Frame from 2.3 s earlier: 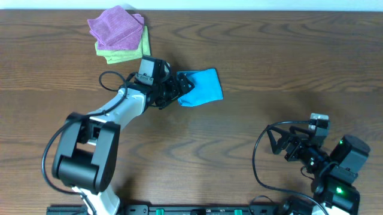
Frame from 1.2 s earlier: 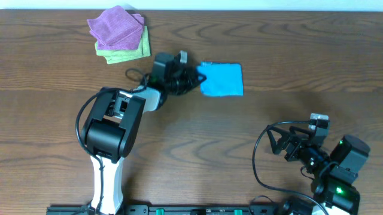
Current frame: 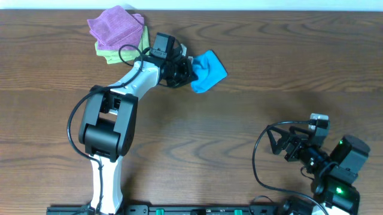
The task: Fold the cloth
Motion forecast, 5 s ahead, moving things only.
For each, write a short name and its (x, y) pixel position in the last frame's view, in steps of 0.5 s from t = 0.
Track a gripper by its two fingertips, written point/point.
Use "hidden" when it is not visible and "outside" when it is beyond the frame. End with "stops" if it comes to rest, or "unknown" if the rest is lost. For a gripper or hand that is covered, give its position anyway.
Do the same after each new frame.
blue cloth: (207, 71) (195, 75) (193, 75) (206, 73) (219, 68) (213, 48) (192, 27) (159, 7) (134, 4) (128, 11) (126, 19)
robot's left gripper: (196, 79)/(197, 78) (176, 77)/(177, 76) (171, 79)/(181, 74) (178, 78)/(188, 73) (206, 76)/(206, 76) (202, 41)/(202, 40) (189, 21)/(190, 21) outside outside (116, 4)/(117, 4) (112, 26)/(112, 26)

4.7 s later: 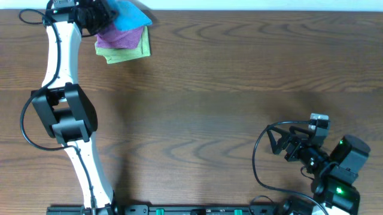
blue cloth: (127, 15) (125, 22) (125, 23) (125, 23) (125, 23) (125, 23) (121, 25) stops
robot's left gripper: (117, 15)/(117, 15) (108, 29)/(109, 28) (95, 38)/(110, 31) (81, 33)/(98, 24) (98, 21)/(99, 21) (125, 14)/(126, 13) (113, 30)/(113, 29) (110, 24)/(110, 24) (108, 30)/(109, 30) (106, 36)/(134, 27) (112, 69)/(140, 62)

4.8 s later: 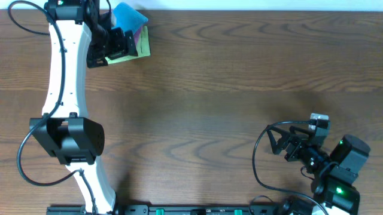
robot's left gripper: (109, 63)/(137, 55) (106, 65)/(136, 61) (103, 81)/(134, 79) (105, 117)/(136, 119) (101, 144)/(131, 145) (99, 151)/(129, 150) (100, 152)/(129, 151) (97, 153)/(126, 151) stops
robot's right gripper: (269, 127)/(289, 127) (269, 127)/(289, 127) (269, 127)/(289, 127) (269, 127)/(289, 127) (269, 127)/(289, 127) (269, 127)/(289, 127) (269, 127)/(289, 127) (269, 127)/(289, 127) (264, 129)/(286, 128) (261, 140)/(289, 138) (261, 141)/(292, 138)

